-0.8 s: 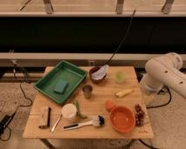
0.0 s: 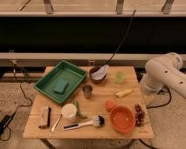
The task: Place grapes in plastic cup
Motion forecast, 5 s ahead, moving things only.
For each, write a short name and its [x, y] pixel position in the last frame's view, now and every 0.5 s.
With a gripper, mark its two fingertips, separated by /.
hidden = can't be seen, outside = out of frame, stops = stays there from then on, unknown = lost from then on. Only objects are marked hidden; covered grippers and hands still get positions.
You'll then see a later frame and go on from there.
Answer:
robot's right gripper: [143, 106]/[138, 89] [143, 106]/[138, 89] [143, 106]/[138, 89] [143, 106]/[138, 89] [142, 108]/[139, 91] [144, 113]/[144, 97] [145, 115]/[146, 101] [141, 119]/[143, 105] [138, 121]/[140, 107] [136, 122]/[138, 111] [137, 116]/[138, 114]

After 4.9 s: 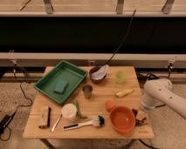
bunch of dark red grapes: [139, 117] [140, 113] [140, 108] [137, 92] [134, 83] [131, 73] [127, 70] [123, 71] [120, 74] [119, 73] [119, 72]
robot's right gripper: [137, 118]/[137, 114] [138, 111]/[138, 110] [137, 103]/[137, 102] [134, 89]/[134, 88] [132, 75]/[132, 74] [128, 71]/[128, 70] [123, 69]/[123, 68] [120, 69]/[119, 68] [118, 73]/[118, 72] [118, 75]/[116, 68] [118, 77]/[115, 63]

